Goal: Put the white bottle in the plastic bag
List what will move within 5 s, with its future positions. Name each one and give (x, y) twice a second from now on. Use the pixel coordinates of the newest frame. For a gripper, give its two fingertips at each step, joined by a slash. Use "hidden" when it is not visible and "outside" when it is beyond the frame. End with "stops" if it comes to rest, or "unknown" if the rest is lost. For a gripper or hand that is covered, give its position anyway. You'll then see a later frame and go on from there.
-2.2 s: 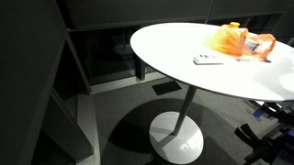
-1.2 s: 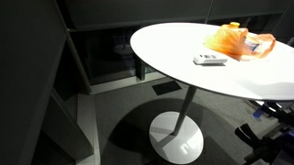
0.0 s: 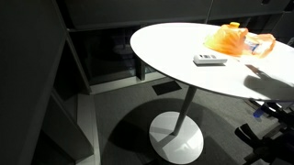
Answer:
white bottle: (210, 60) (210, 60) (210, 60) (210, 60) (208, 59) (207, 51) (217, 33) (239, 17) (263, 13) (274, 17) (273, 25)
gripper: (266, 5)/(287, 12) (243, 24)/(266, 31) (221, 39)/(241, 46) (207, 46)/(222, 56) (202, 52)/(215, 61) (204, 54)/(211, 59) (213, 32)/(219, 37) (239, 14)/(245, 19) (264, 11)/(270, 16) (276, 17)/(282, 22) (275, 24)/(281, 29)

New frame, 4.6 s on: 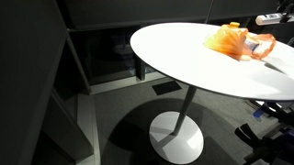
white bottle: (275, 19) (272, 26) (267, 28) (260, 28) (255, 30) (250, 33) (246, 35) (241, 37) hidden hidden hidden
gripper: (276, 18)/(283, 23) (274, 25)/(280, 30) (267, 27)/(273, 32) (258, 27)/(263, 32) (255, 28)/(260, 33) (250, 32)/(254, 37) (244, 35)/(249, 40) (241, 36)/(245, 41) (239, 32)/(248, 38) (249, 22)/(260, 25) (270, 9)/(274, 11)

